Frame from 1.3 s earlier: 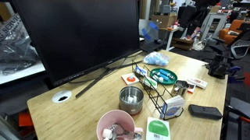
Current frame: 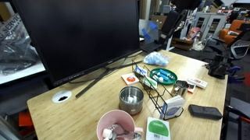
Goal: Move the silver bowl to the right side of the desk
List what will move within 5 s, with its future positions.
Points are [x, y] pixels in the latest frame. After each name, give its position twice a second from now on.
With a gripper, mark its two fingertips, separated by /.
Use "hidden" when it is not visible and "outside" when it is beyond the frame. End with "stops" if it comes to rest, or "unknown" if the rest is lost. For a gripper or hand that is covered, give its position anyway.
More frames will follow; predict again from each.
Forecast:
silver bowl: [131, 100] [131, 100] [131, 100] [131, 100] [131, 100] [131, 100] [131, 100] [131, 99] [127, 85] [142, 67] [160, 49]
gripper: [167, 37]/[160, 43] [150, 54]/[148, 64] [148, 53]/[147, 64] [145, 61]/[144, 73] [134, 82]/[137, 96] [134, 97]/[141, 112] [133, 98]/[140, 112] [133, 101]/[135, 107] [128, 92]/[129, 93] [130, 58]/[130, 59] [155, 44]/[155, 45]

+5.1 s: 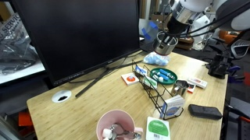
silver bowl: [165, 44] [168, 48] [172, 52] [181, 54] [185, 55] [187, 57] [186, 61] [181, 63] [178, 65] stops
gripper: [161, 47]/[160, 47] [166, 53]/[165, 53] [167, 55]/[167, 56] [175, 56]/[174, 56] [181, 55]/[180, 55] [181, 56]/[180, 57] [180, 60]/[179, 60] [174, 62]/[173, 62] [173, 60]/[169, 61] [178, 56]/[169, 58] [185, 52]/[174, 55]

